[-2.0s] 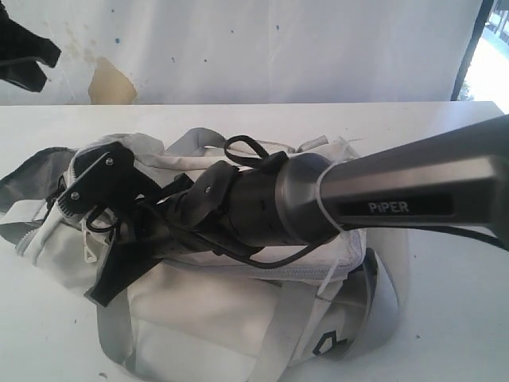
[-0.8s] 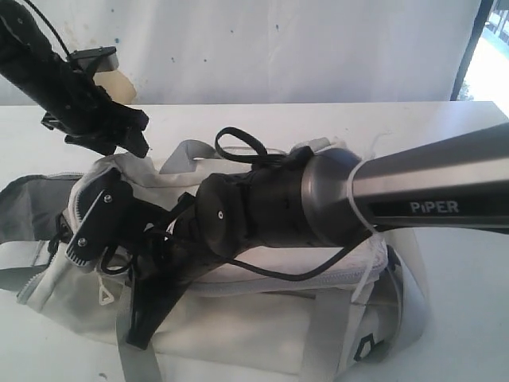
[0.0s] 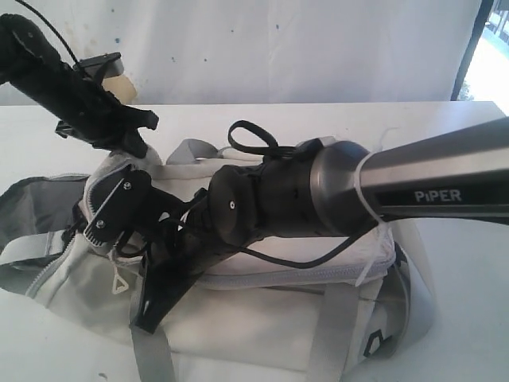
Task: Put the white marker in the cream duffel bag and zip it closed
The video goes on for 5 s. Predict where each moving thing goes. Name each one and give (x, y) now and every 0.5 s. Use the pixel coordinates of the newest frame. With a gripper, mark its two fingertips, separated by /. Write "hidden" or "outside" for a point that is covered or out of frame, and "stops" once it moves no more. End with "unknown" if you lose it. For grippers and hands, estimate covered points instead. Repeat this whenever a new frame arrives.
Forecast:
cream duffel bag: (234, 260) (237, 253) (237, 255) (236, 256) (235, 254) (235, 254) (235, 255) (235, 255) (228, 247) (218, 233) (215, 222)
robot's left gripper: (138, 152)/(141, 151) (145, 118)/(147, 116) (131, 117)/(135, 114) (112, 116)/(135, 100) (102, 153)/(129, 143) (123, 171)/(150, 159) (134, 183)/(158, 172) (147, 180)/(149, 179) (137, 144)/(138, 143) (116, 116)/(117, 115) (120, 114)/(120, 112)
robot's right gripper: (151, 273)/(152, 270) (162, 264)/(163, 262) (161, 250)/(162, 247) (166, 265)/(168, 263) (167, 249)/(180, 234) (167, 249)/(180, 235) (166, 249)/(180, 234) (167, 250)/(180, 235) (174, 245)/(176, 243) (168, 227)/(169, 225) (195, 215)/(196, 213)

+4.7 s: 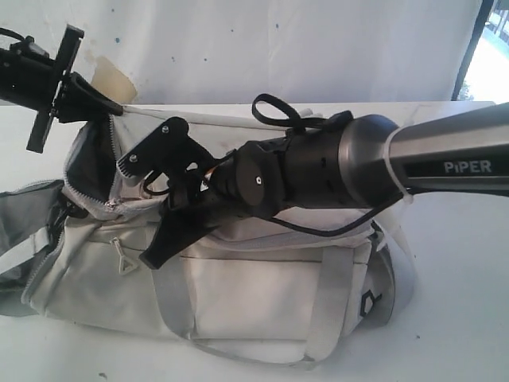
cream duffel bag: (217, 229) (214, 216) (211, 224) (212, 225) (212, 225) (212, 228) (214, 228) (214, 229) (215, 229) (217, 227) (219, 227)
robot's left gripper: (118, 113)/(118, 111) (108, 111)/(108, 109) (108, 121)/(113, 107) (128, 133)/(143, 108) (128, 128)/(149, 112) (135, 179)/(172, 169) (150, 193)/(182, 191) (165, 193)/(179, 191) (174, 208)/(175, 208) (168, 174)/(169, 174) (144, 148)/(145, 148)
robot's right gripper: (176, 221)/(177, 219) (197, 205)/(199, 203) (216, 226)/(217, 225) (224, 240)/(225, 238) (209, 190)/(210, 188) (211, 195)/(212, 193) (214, 203)/(215, 201) (214, 203)/(215, 201) (215, 206)/(216, 204) (225, 207)/(227, 206) (228, 209)/(229, 208)

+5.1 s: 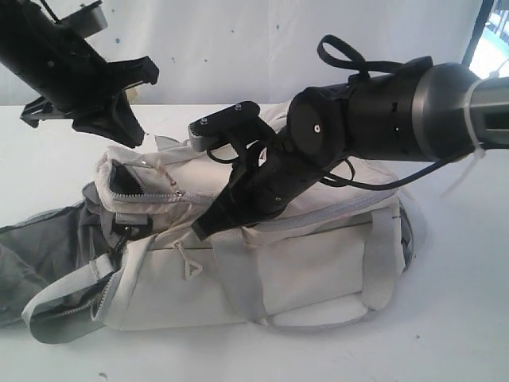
cream duffel bag: (220, 228) (220, 228) (220, 228) (220, 225) (219, 223) (218, 220) (218, 221) (215, 216) (215, 210) (219, 216) (223, 221)
robot's left gripper: (140, 141)/(140, 141) (171, 163)/(174, 161) (153, 179)/(179, 159) (155, 202)/(181, 176) (171, 186)/(190, 156) (175, 165)/(182, 153) (178, 170)/(181, 165) (164, 138)/(165, 137) (150, 119)/(151, 119) (107, 55)/(108, 55) (137, 114)/(137, 114)
robot's right gripper: (232, 215)/(234, 214) (234, 217)/(236, 216) (234, 217)/(236, 216) (226, 196)/(228, 194) (221, 173)/(222, 172) (222, 175)/(223, 174) (222, 177)/(224, 176) (222, 180)/(223, 179) (223, 177)/(224, 176) (243, 214)/(244, 213) (245, 218)/(247, 217)

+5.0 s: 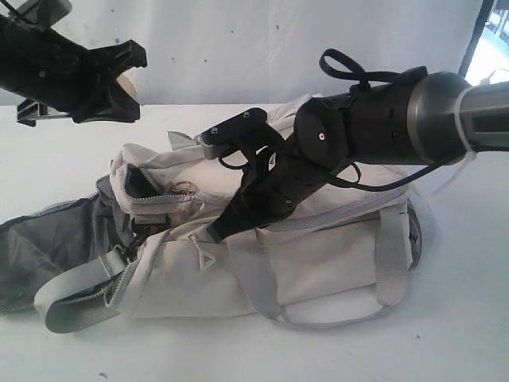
cream duffel bag: (223, 221) (224, 221) (227, 224) (227, 224) (227, 225) (224, 219) (219, 210) (215, 201) (216, 194) (216, 187) (219, 194)
robot's left gripper: (137, 114)/(137, 114) (155, 159)/(169, 153) (101, 135)/(142, 130) (108, 152)/(149, 160) (140, 171)/(173, 184) (169, 172)/(172, 172) (174, 110)/(176, 107) (175, 85)/(176, 81) (178, 74)/(179, 69) (179, 59)/(179, 55) (164, 97)/(168, 81)
robot's right gripper: (245, 218)/(247, 217) (248, 212)/(249, 211) (253, 220)/(254, 219) (253, 220)/(254, 219) (245, 227)/(262, 212) (243, 214)/(267, 192) (234, 201)/(257, 179) (182, 217)/(211, 175) (188, 231)/(212, 188) (219, 205)/(235, 180) (225, 226)/(241, 202)

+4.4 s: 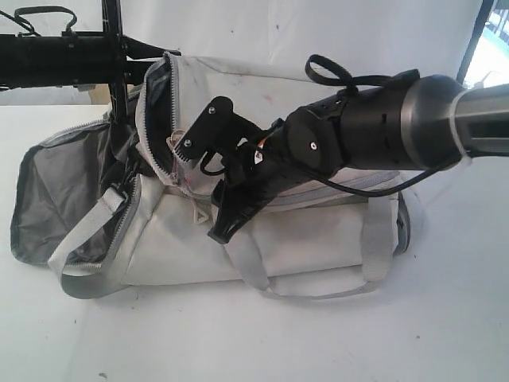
cream duffel bag: (216, 185) (218, 192) (221, 199) (223, 203) stops
robot's left gripper: (179, 60)/(179, 55) (171, 83)/(172, 78) (143, 107)/(161, 70) (88, 85)/(117, 71) (113, 158)/(145, 151) (139, 195)/(173, 184) (143, 210)/(175, 196) (159, 207)/(163, 205) (154, 192)/(158, 191) (156, 199)/(160, 197) (148, 179)/(152, 176)
robot's right gripper: (219, 206)/(235, 180) (223, 222)/(240, 198) (228, 232)/(246, 209) (231, 231)/(259, 222) (228, 237)/(259, 233) (234, 248)/(265, 242) (233, 243)/(264, 237) (230, 238)/(261, 232) (237, 238)/(267, 229) (239, 239)/(264, 227) (214, 228)/(233, 190)

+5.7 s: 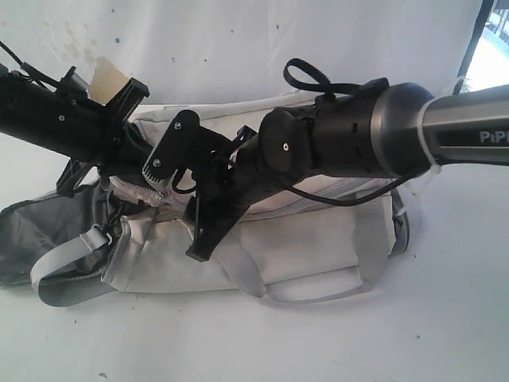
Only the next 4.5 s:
robot's left gripper: (159, 168)/(162, 164) (168, 160)/(171, 156) (136, 146)/(138, 142) (115, 99)/(118, 95) (112, 87)/(114, 84) (83, 77)/(117, 59) outside/(4, 102) outside outside outside
robot's right gripper: (193, 220)/(207, 189) (200, 215)/(202, 210) (202, 222)/(204, 219) (229, 229)/(230, 226) (226, 221)/(228, 218) (196, 220)/(219, 194) (334, 161)/(353, 162) (453, 162)/(453, 162) (482, 169)/(482, 169) outside

